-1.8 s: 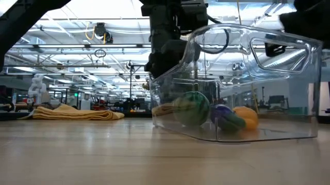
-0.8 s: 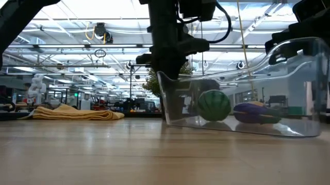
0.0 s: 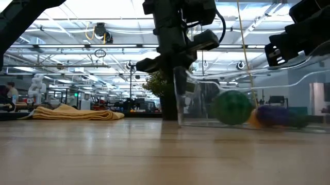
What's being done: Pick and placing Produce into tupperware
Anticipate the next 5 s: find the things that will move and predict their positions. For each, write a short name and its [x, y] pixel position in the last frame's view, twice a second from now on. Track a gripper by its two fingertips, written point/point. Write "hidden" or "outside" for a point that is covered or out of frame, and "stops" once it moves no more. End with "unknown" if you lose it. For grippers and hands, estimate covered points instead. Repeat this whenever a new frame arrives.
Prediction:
clear plastic bin: [258, 92] [263, 95] [263, 93] [261, 89] [248, 91] [236, 89] [223, 89] [228, 88] [221, 79] [201, 81] [191, 86]
green toy watermelon: [233, 107] [242, 107] [242, 105] [233, 102] [201, 102] [216, 100] [237, 105] [244, 103] [244, 93] [209, 97] [183, 103]
purple toy eggplant: [282, 117] [288, 116] [283, 113] [273, 108] [262, 113] [265, 113] [262, 115] [272, 113] [275, 98] [258, 102] [248, 108]
orange toy fruit: [260, 118] [265, 117] [263, 113] [253, 109] [233, 113] [240, 112] [253, 114] [257, 113] [258, 102] [241, 106] [231, 111]
robot's left gripper: [183, 94]/[183, 94] [187, 92]/[187, 92] [191, 89]/[191, 89] [192, 89]/[192, 89] [169, 82]/[169, 82] [154, 77]/[154, 77] [142, 77]/[142, 77] [150, 75]/[150, 75] [145, 72]/[145, 72] [125, 82]/[125, 82] [117, 85]/[117, 85]
robot's right gripper: [283, 27]/[270, 36] [283, 32]/[271, 39] [300, 16]/[283, 26] [305, 19]/[287, 28] [305, 15]/[287, 25] [305, 16]/[287, 26] [312, 12]/[292, 23] [312, 17]/[293, 28] [312, 18]/[292, 28] [301, 21]/[284, 31] [297, 19]/[281, 28]

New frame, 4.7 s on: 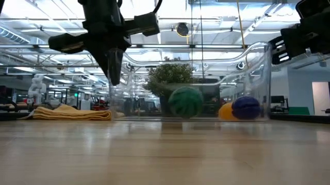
clear plastic bin: [190, 85] [192, 86] [195, 87] [197, 88] [198, 93] stops
green toy watermelon: [186, 102] [181, 104] [177, 105] [173, 107] [168, 109] [177, 109] [179, 109] stops
purple toy eggplant: [246, 108] [248, 109] [250, 109] [252, 110] [248, 117] [250, 118] stops
orange toy fruit: [230, 111] [232, 111] [233, 112] [234, 112] [234, 117] stops
robot's left gripper: [119, 84]/[119, 84] [117, 85]/[117, 85] [122, 91]/[122, 91] [121, 92]/[121, 92] [117, 93]/[122, 92] [119, 84]/[135, 79] [112, 43]/[130, 35] outside outside outside outside
robot's right gripper: [297, 20]/[281, 30] [297, 21]/[281, 30] [298, 23]/[282, 32] [298, 23]/[282, 32] [298, 26]/[282, 34] [298, 25]/[282, 34] [298, 25]/[282, 34] [291, 10]/[288, 12] [270, 7]/[270, 7] outside [259, 9]/[259, 9]

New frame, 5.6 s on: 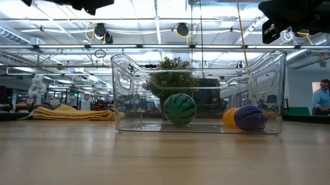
robot's left gripper: outside [95, 15]/[95, 15] [92, 37]/[92, 37] [92, 39]/[92, 39] [91, 44]/[91, 44] [93, 46]/[93, 46] [94, 49]/[94, 48] stops
robot's right gripper: [260, 4]/[260, 4] [254, 16]/[254, 16] [256, 19]/[256, 19] [252, 27]/[252, 27] [253, 31]/[253, 31] [253, 27]/[253, 27] [253, 23]/[253, 23] stops

